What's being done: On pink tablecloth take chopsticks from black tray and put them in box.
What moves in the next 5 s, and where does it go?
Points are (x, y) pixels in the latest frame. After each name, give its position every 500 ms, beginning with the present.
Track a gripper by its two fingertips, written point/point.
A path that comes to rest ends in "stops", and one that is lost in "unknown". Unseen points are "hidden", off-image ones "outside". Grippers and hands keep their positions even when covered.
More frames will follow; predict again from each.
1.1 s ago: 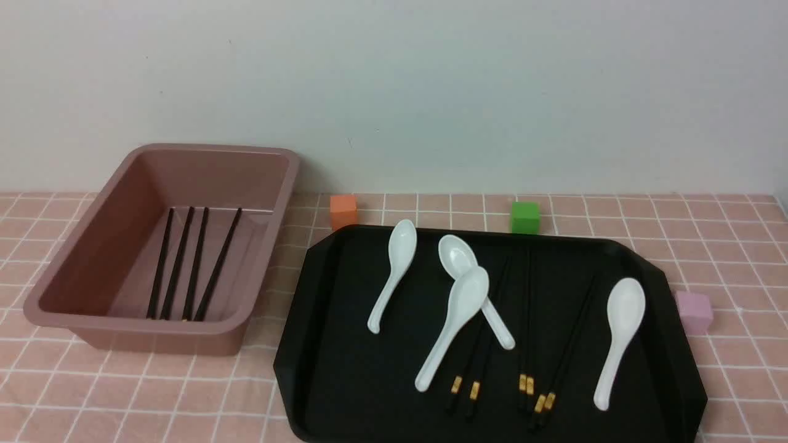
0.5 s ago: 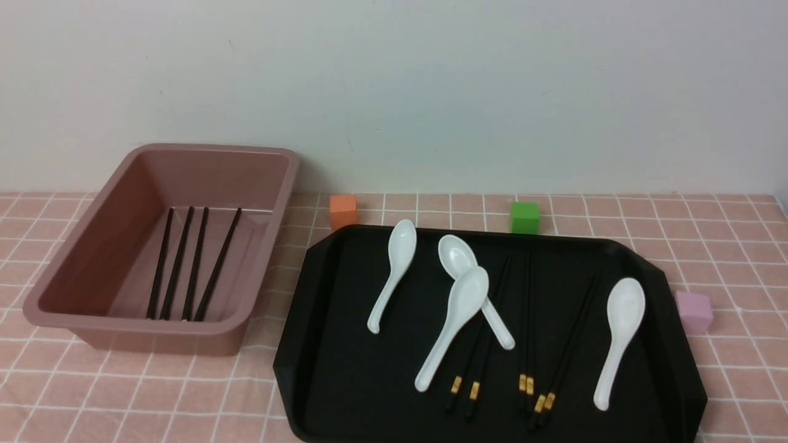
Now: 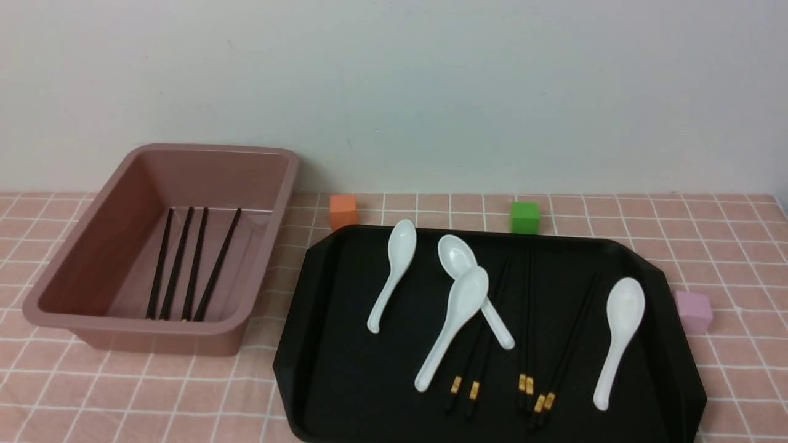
pair of black chopsticks with gold bands: (568, 351) (568, 351) (568, 351) (568, 351) (568, 351) (567, 351) (566, 353) (566, 355) (548, 310) (346, 195) (189, 173)
robot's right gripper: outside outside outside (737, 394)/(738, 394) (568, 391)/(574, 391) (540, 359)/(577, 361) (548, 368)/(578, 370) (559, 370)/(573, 371) (579, 344)/(594, 345) (315, 213)/(331, 212) (182, 191)/(197, 189)

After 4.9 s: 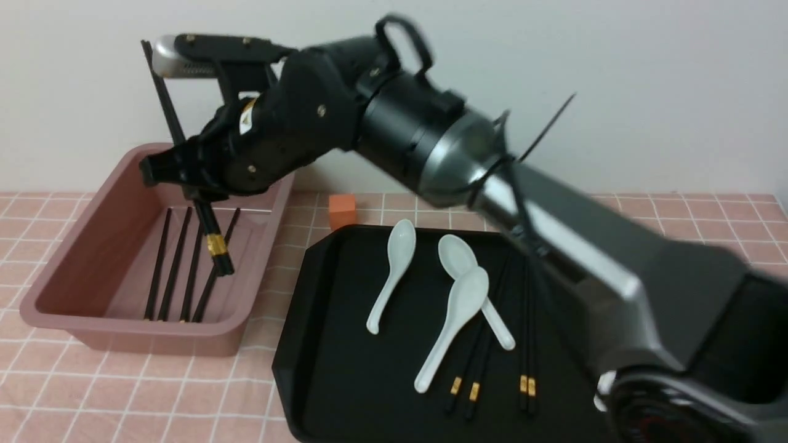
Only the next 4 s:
pair of black chopsticks with gold bands: (186, 158) (199, 235) (197, 268) stops
robot's right gripper: (187, 187)/(202, 185) (168, 202)/(204, 198) (223, 101)/(265, 90) (424, 123)/(424, 123) (570, 210)/(571, 210) (694, 298)/(695, 297) outside outside outside

